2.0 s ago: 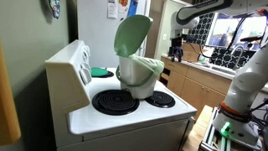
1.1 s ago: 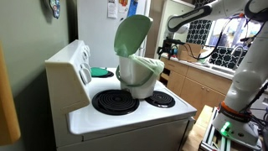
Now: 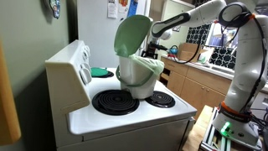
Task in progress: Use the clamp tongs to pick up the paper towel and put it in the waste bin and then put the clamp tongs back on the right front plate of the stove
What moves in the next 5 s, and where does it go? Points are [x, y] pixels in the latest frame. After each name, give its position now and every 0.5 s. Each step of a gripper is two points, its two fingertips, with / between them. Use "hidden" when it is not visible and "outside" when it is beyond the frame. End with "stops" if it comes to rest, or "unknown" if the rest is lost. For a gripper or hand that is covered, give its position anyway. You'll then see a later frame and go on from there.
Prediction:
gripper: [152, 64]/[143, 63] [144, 70]/[137, 69] [141, 72]/[133, 70] [139, 73]/[132, 72] [139, 73]/[132, 72] [136, 73]/[133, 73] [136, 73]/[134, 73] [136, 74]/[134, 73] [138, 75]/[134, 75] stops

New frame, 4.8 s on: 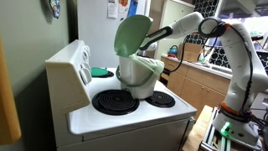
gripper: [139, 75]/[134, 75] [142, 75]/[134, 75] [145, 74]/[137, 74] [146, 74]/[137, 74] [145, 74]/[137, 73] [144, 74]/[136, 73] [143, 75]/[138, 74] [143, 75]/[138, 74] [144, 77]/[137, 76] [144, 77]/[139, 77] [142, 77]/[140, 77]

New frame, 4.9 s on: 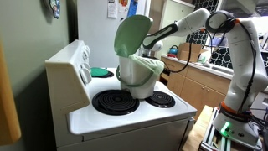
white paper towel: hidden hidden hidden hidden hidden [145, 56] [143, 50] [139, 44] [137, 48] [136, 52] [136, 55]
clamp tongs: hidden hidden hidden hidden [141, 53] [145, 40] [145, 28] [142, 19] hidden hidden hidden
gripper: [143, 77]/[140, 77] [142, 77]/[140, 77] [143, 69]/[140, 68] [144, 66]/[142, 65] [144, 50]/[142, 48] [147, 42]/[145, 41] [146, 30]/[144, 28] [143, 19]/[141, 16] [140, 24]/[138, 21] [139, 31]/[137, 28] [138, 33]/[136, 30]

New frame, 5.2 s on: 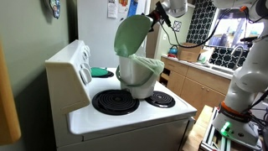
gripper: [138, 34]/[136, 30] [138, 34]/[136, 31] [142, 40]/[140, 38] [146, 52]/[144, 50] [146, 55]/[144, 53] [147, 67]/[145, 66] [144, 73]/[141, 72] [140, 73]/[138, 73] [139, 74]/[136, 73] [140, 70]/[134, 67] [141, 71]/[134, 68]

